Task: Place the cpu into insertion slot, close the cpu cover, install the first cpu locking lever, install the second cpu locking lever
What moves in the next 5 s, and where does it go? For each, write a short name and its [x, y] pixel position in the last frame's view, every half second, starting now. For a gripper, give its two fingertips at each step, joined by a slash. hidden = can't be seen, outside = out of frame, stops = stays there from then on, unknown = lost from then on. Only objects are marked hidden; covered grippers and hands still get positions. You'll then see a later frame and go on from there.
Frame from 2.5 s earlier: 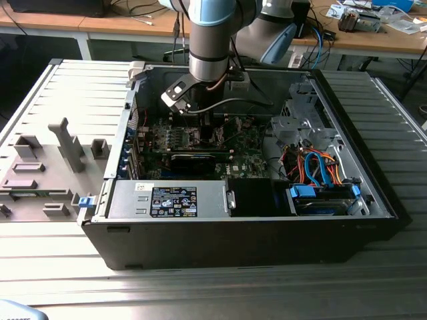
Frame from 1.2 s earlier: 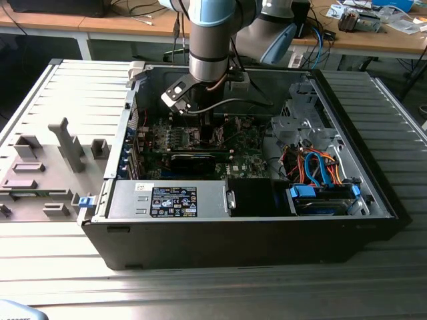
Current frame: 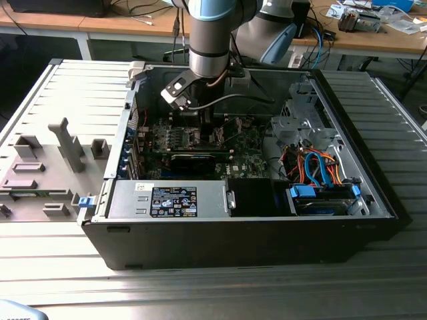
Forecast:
gripper: [205, 142]/[204, 130] [205, 140]/[204, 134] [205, 138]/[205, 138] [205, 137]/[205, 137] [206, 132]/[206, 132] [206, 130]/[206, 130] [206, 126]/[206, 125] [206, 121]/[206, 121] [207, 118]/[207, 118] stops

